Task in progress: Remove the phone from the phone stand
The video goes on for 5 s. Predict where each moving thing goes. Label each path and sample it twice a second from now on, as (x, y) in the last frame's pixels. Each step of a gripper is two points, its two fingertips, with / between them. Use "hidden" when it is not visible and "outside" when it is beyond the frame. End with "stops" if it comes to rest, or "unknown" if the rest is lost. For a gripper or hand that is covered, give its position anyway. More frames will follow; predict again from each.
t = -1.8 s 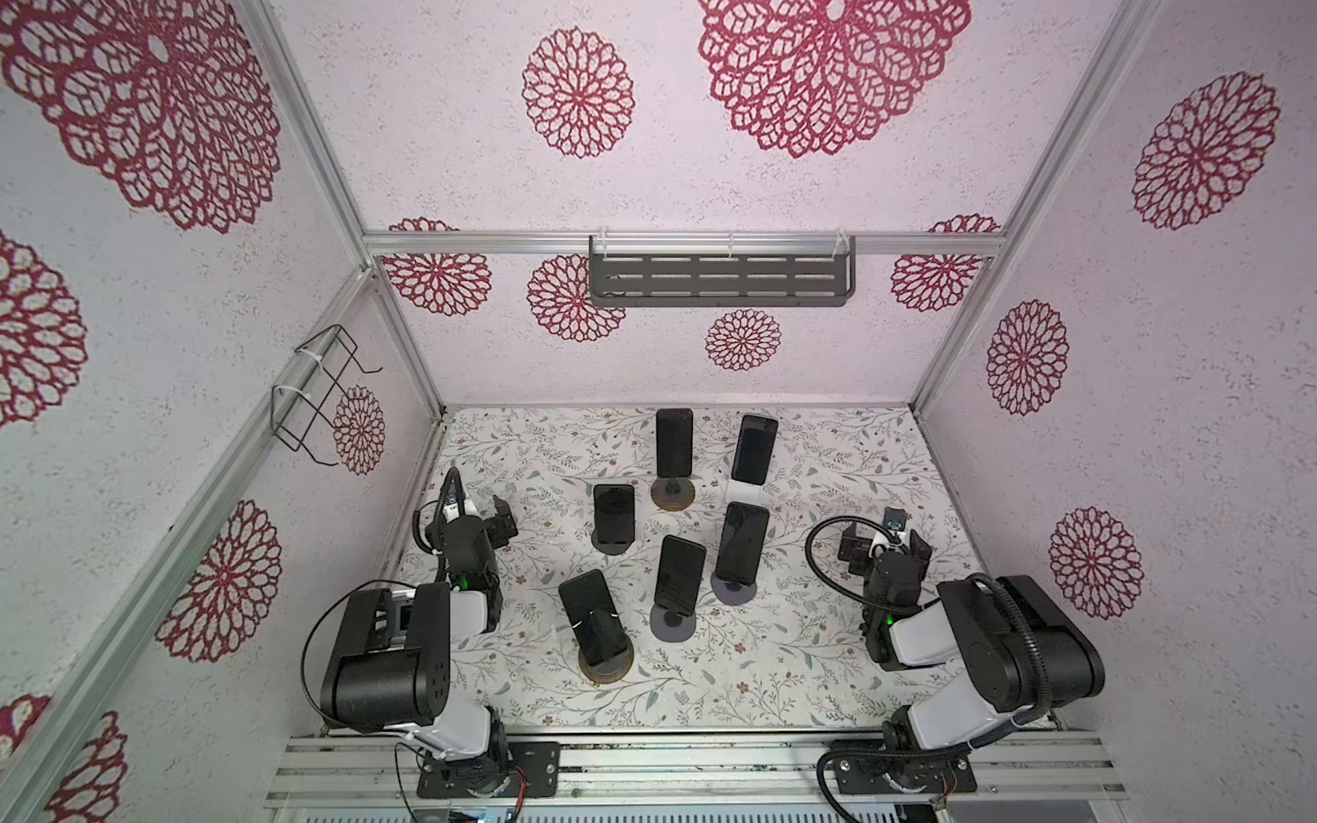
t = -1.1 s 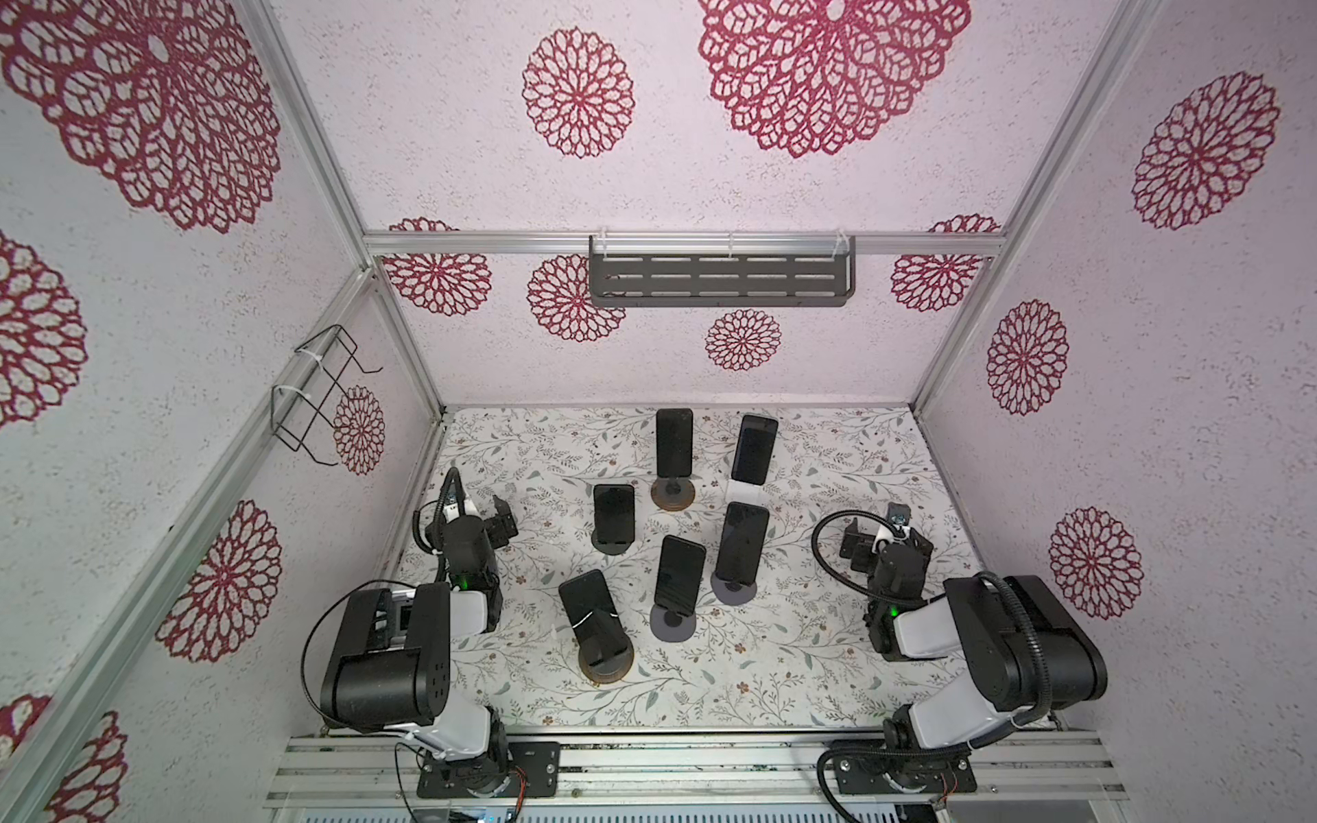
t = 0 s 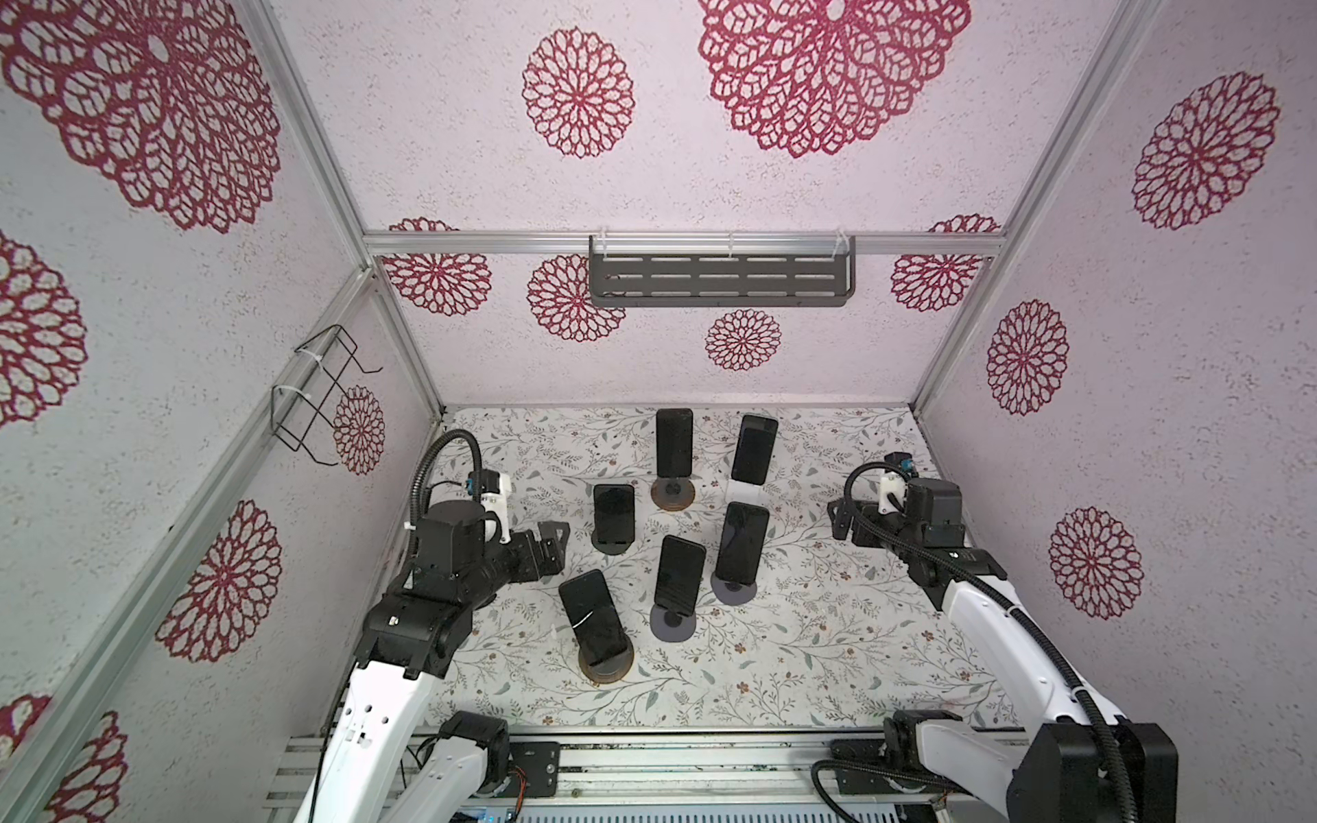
black phone: (595, 615) (595, 615) (595, 615) (595, 615) (597, 615) (605, 607) (612, 596) (615, 572) (619, 548) (628, 515) (636, 502)
left gripper: (568, 523)/(564, 551) (575, 545)/(571, 579) (582, 568)/(578, 607) (586, 568)/(580, 607) (586, 576)/(582, 591) (588, 572)/(585, 584) (590, 562)/(588, 572) (596, 531)/(595, 540) (602, 500)/(602, 508) (615, 466)/(615, 476) (626, 451)/(626, 461)
right gripper: (829, 504)/(836, 529) (824, 491)/(831, 513) (819, 477)/(827, 498) (817, 477)/(825, 498) (815, 479)/(823, 498) (815, 482)/(823, 499) (807, 485)/(816, 502) (767, 494)/(779, 512) (726, 502)/(742, 523) (661, 519)/(682, 538) (635, 513)/(654, 535)

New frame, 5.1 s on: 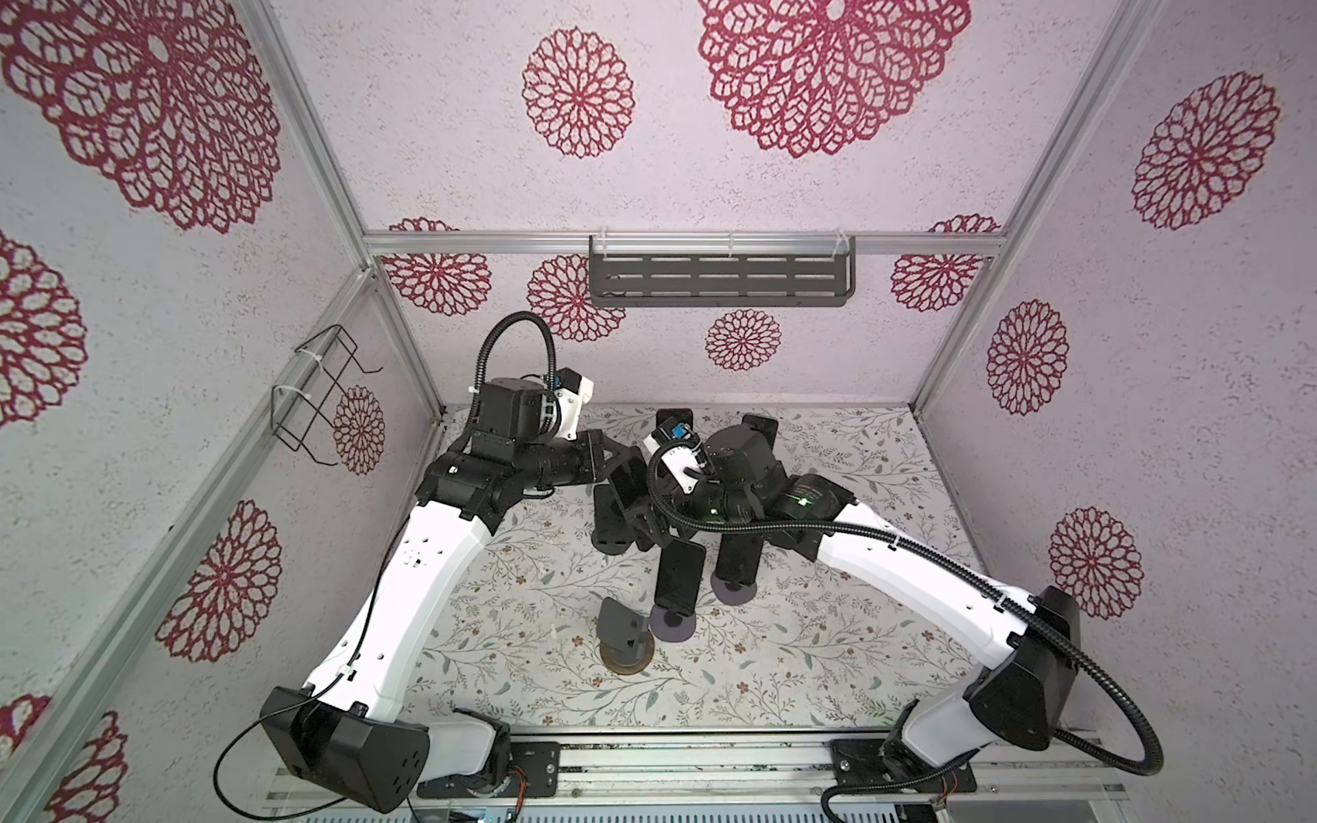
black phone: (638, 500) (642, 496) (652, 490) (665, 484) (800, 446) (854, 470) (845, 472) (831, 474) stops
left gripper: (628, 449)/(628, 459) (632, 444)/(632, 454) (638, 434)/(638, 445) (644, 420)/(646, 432) (640, 422)/(642, 434) (643, 448)/(642, 462) (646, 456)/(644, 470) stops
right gripper: (632, 510)/(650, 533) (629, 506)/(646, 524) (637, 499)/(650, 514) (652, 490)/(661, 502) (786, 444)/(794, 455) (836, 465)/(849, 472) (828, 466)/(842, 472) (817, 467)/(831, 473) (812, 466)/(833, 473) stops

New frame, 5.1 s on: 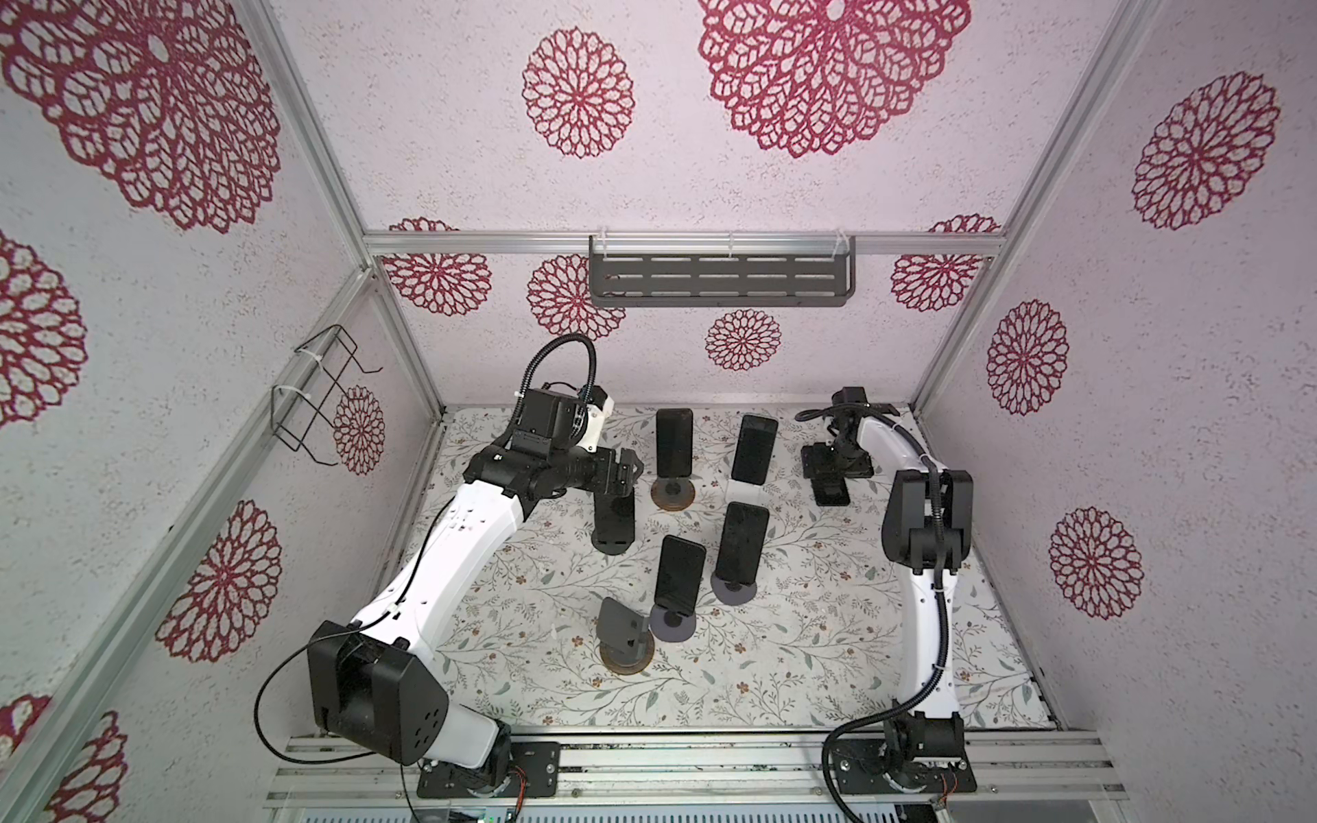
black phone: (679, 574) (679, 574) (679, 574) (679, 574) (679, 574) (679, 574) (683, 555) (687, 530) (691, 519) (699, 504) (700, 500)
left gripper: (644, 461)/(642, 475) (660, 480)/(652, 504) (701, 528)/(684, 573) (710, 546)/(690, 589) (710, 551)/(690, 593) (702, 560)/(689, 581) (701, 538)/(693, 553) (703, 508)/(698, 521) (701, 493)/(698, 506) (696, 486)/(693, 498) (698, 483)/(694, 495)
right gripper: (805, 465)/(844, 471) (813, 460)/(829, 476) (832, 499)/(836, 522) (833, 517)/(837, 540) (833, 521)/(837, 543) (833, 521)/(837, 543) (782, 530)/(790, 551) (717, 541)/(731, 560) (691, 537)/(708, 555) (704, 517)/(722, 536) (705, 514)/(726, 530)

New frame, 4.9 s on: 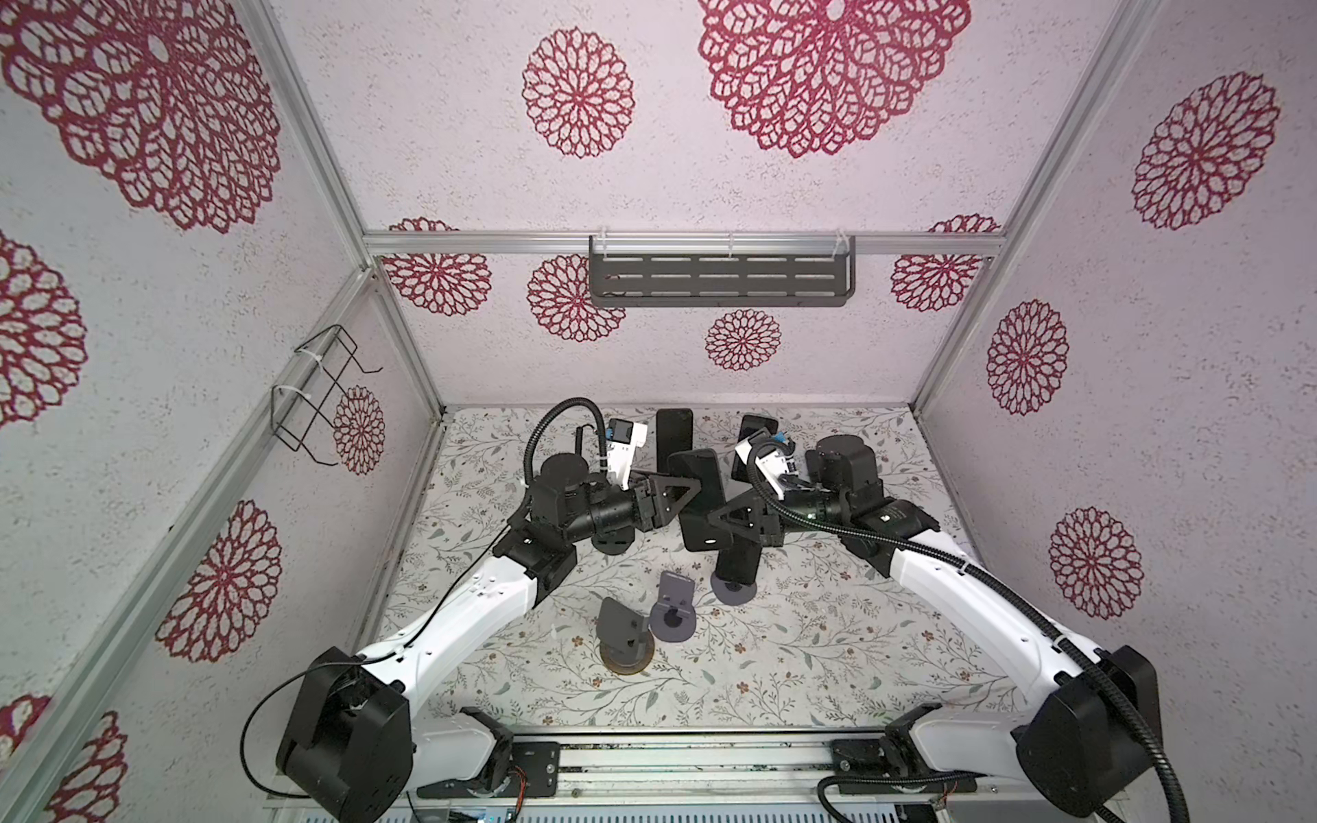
black phone: (700, 500) (700, 500) (685, 494) (691, 496) (691, 496) (694, 492) (737, 481) (830, 489) (862, 532) (855, 541) (848, 539)
left gripper: (698, 484)/(694, 496) (698, 479)/(694, 492) (681, 477)/(679, 490) (685, 479)/(683, 492) (685, 478)/(683, 492) (684, 458)/(682, 477) (670, 430)/(666, 455) (649, 445)/(644, 462) (642, 468)/(638, 484) stops
right gripper: (708, 514)/(728, 531) (696, 510)/(718, 527) (685, 510)/(706, 529) (675, 512)/(691, 528) (676, 510)/(689, 522) (680, 503)/(690, 514) (723, 492)/(732, 501) (813, 494)/(824, 503) (844, 530)/(858, 537) (836, 539)/(851, 543) (830, 537)/(846, 541)

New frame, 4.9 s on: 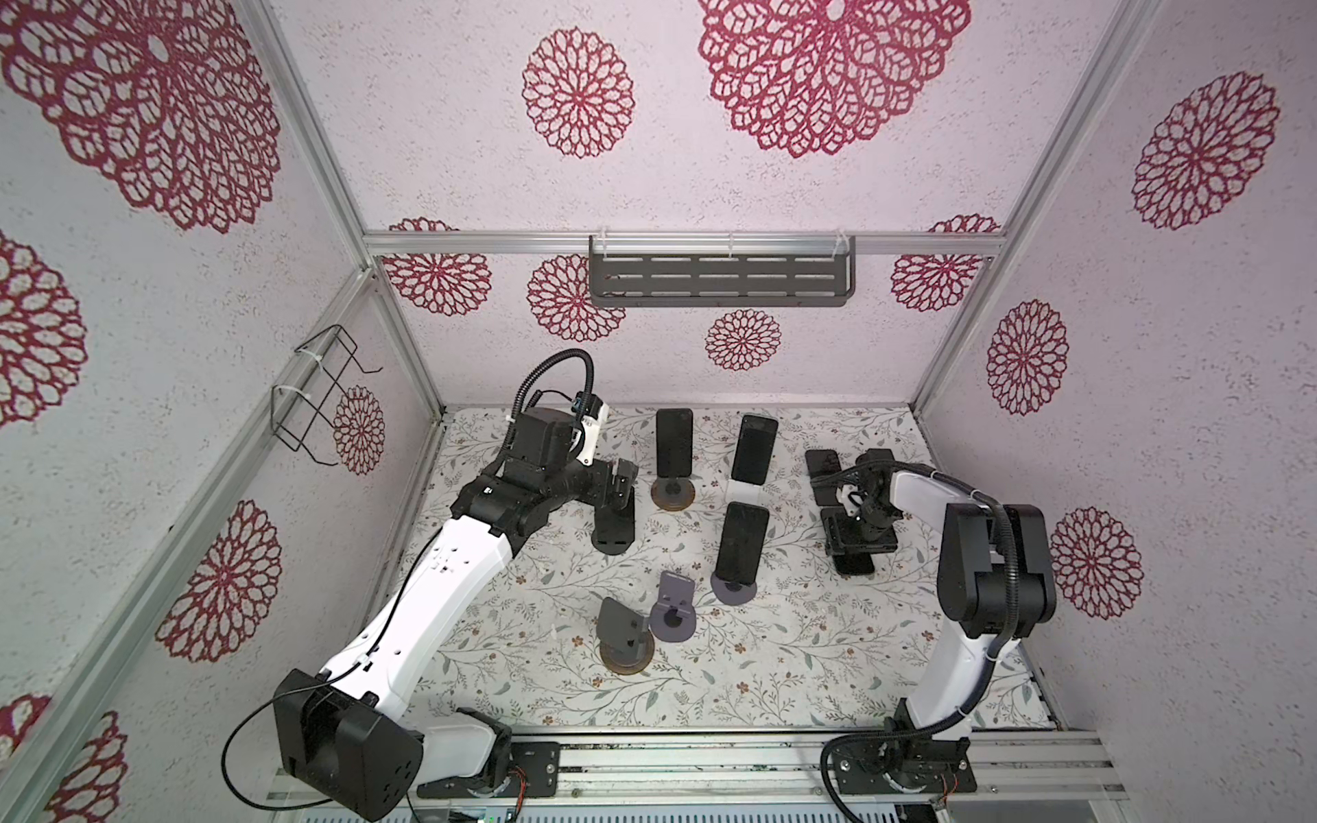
left gripper: (638, 467)/(634, 490) (638, 469)/(634, 492) (638, 469)/(634, 492) (638, 469)/(634, 492) (638, 469)/(634, 492) (638, 469)/(634, 492) (641, 471)/(636, 493) (686, 492)/(674, 511) (722, 511)/(706, 525) (746, 512)/(731, 526) (752, 507)/(736, 525)
right gripper: (829, 537)/(846, 541) (831, 535)/(846, 539) (831, 535)/(846, 539) (831, 535)/(848, 539) (830, 535)/(851, 539) (826, 531)/(851, 537) (823, 527)/(849, 536) (818, 529)/(835, 545) (813, 534)/(823, 555) stops

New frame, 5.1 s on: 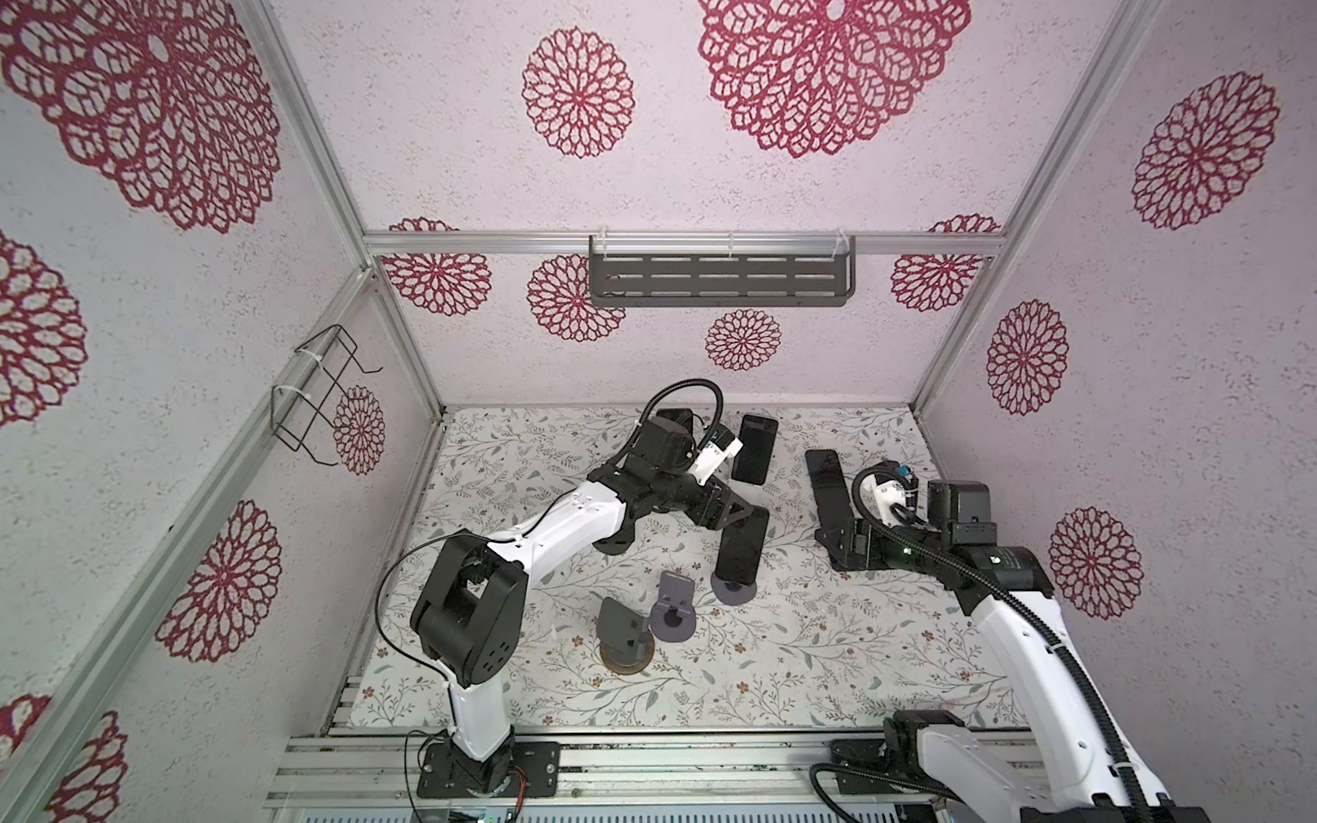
black phone: (741, 543) (741, 543) (743, 543) (748, 543) (747, 538) (754, 508) (753, 506) (751, 506) (750, 504) (755, 506) (776, 511)
left gripper: (753, 506)/(737, 525) (753, 510)/(739, 523) (748, 512)/(741, 521) (747, 512)/(743, 521) (747, 507)/(743, 515) (747, 474)/(745, 482) (743, 469)/(741, 477) (741, 469)/(739, 477) (739, 463)/(737, 473) (740, 458)/(738, 473) (720, 447)/(717, 464)
right gripper: (815, 533)/(825, 556) (815, 533)/(825, 556) (815, 533)/(825, 556) (815, 533)/(825, 556) (818, 531)/(829, 554) (783, 522)/(797, 545) (746, 521)/(760, 541) (734, 517)/(748, 536) (732, 514)/(744, 528) (738, 514)/(749, 524) (758, 518)/(769, 526)

